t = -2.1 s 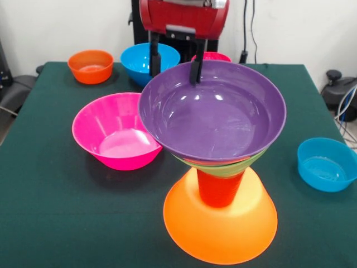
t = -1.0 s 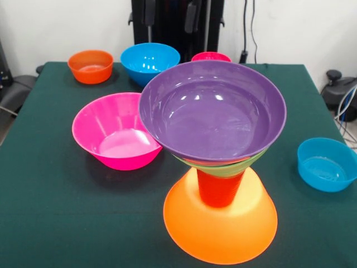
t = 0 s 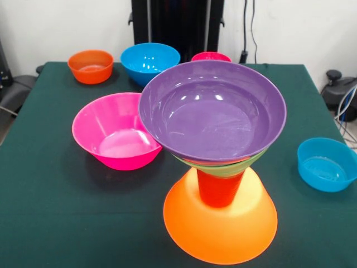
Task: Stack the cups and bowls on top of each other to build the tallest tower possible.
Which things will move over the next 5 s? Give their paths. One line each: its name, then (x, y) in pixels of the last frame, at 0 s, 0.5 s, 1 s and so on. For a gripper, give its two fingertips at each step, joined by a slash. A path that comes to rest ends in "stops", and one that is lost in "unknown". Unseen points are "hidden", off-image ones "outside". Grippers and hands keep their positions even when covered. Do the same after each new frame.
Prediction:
gripper: outside (22, 6)/outside (43, 24)/(19, 18) (56, 31)/(31, 27) (58, 41)/(34, 39) (67, 47)/(43, 47) (74, 49)/(49, 49) (68, 52)/(42, 51) (77, 65)/(52, 65) (93, 76)/(69, 77) (115, 84)/(93, 91)

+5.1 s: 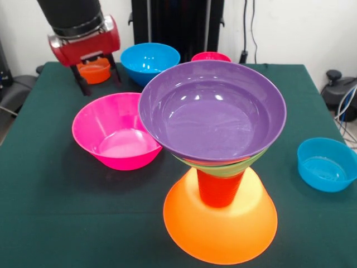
gripper: (118, 85)/(97, 94) (142, 81)/(128, 95) (139, 72)/(127, 86) (127, 73)/(115, 86) (132, 78)/(122, 91) (136, 79)/(126, 93) (138, 75)/(129, 88) (146, 68)/(137, 81) (146, 67)/(139, 80) (145, 65)/(138, 79) (147, 66)/(140, 80)

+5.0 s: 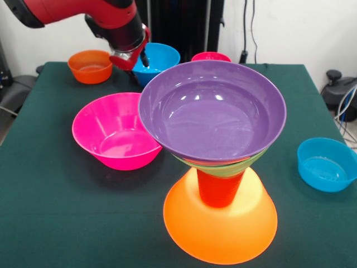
large blue bowl: (150, 65) (150, 65) (150, 65) (150, 65) (173, 56) (160, 60) (158, 59) (147, 50) (133, 40) (135, 40) (142, 37)
small pink cup: (211, 67) (211, 67) (211, 67) (211, 67) (228, 69) (231, 70) stops
gripper: (148, 66)/(141, 80) (158, 68)/(152, 82) (164, 68)/(159, 81) (164, 68)/(159, 81) (160, 76)/(160, 76) (158, 78)/(158, 78) (154, 76)/(154, 76) (133, 63)/(133, 63) (117, 52)/(117, 52) (118, 49)/(118, 49) (121, 45)/(121, 45)

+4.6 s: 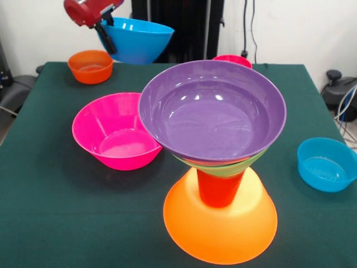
large blue bowl: (136, 40) (144, 36) (153, 35) (149, 33) (141, 29) (138, 26) (139, 28) (138, 23) (116, 7) (101, 3) (121, 9)
gripper: (119, 49)/(119, 49) (123, 43)/(123, 43) (130, 42)/(130, 42) (120, 40)/(120, 40) (110, 33)/(110, 33) (103, 30)/(103, 30) (108, 34)/(108, 34) (96, 23)/(96, 23) outside outside outside

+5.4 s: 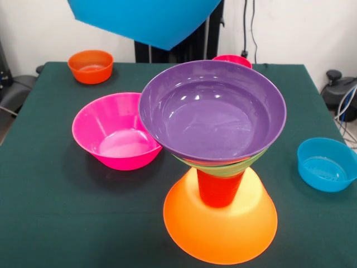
large blue bowl: (138, 6) (138, 7) (138, 33) (157, 75) (175, 66) (191, 31) (192, 28) (190, 50) (196, 80) (185, 93) (184, 93)
wide purple bowl: (213, 111) (213, 111) (213, 111) (213, 111) (213, 111) (213, 111) (213, 111) (213, 111) (213, 111) (206, 111) (205, 111)
gripper: outside outside (68, 19)/(68, 19) (98, 80)/(98, 80) (118, 73)/(118, 73) (132, 24)/(132, 24) (129, 19)/(129, 19) (134, 58)/(134, 58) (146, 89)/(146, 89) (135, 103)/(135, 103) (133, 103)/(133, 103)

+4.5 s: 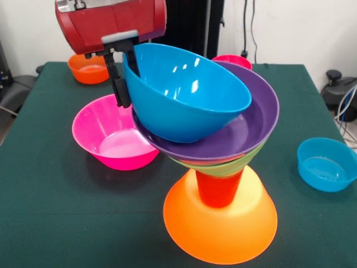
large blue bowl: (185, 93) (184, 93) (184, 93) (188, 93) (191, 92) (191, 92) (190, 90) (189, 86) (189, 81) (190, 81) (193, 84)
gripper: (135, 103)/(135, 103) (133, 103)/(133, 103) (133, 103)/(133, 103) (138, 103)/(138, 103) (142, 103)/(142, 103) (140, 102)/(140, 102) (140, 100)/(140, 100) (137, 94)/(137, 94) (134, 84)/(134, 84) (134, 88)/(134, 88) (138, 90)/(138, 90)

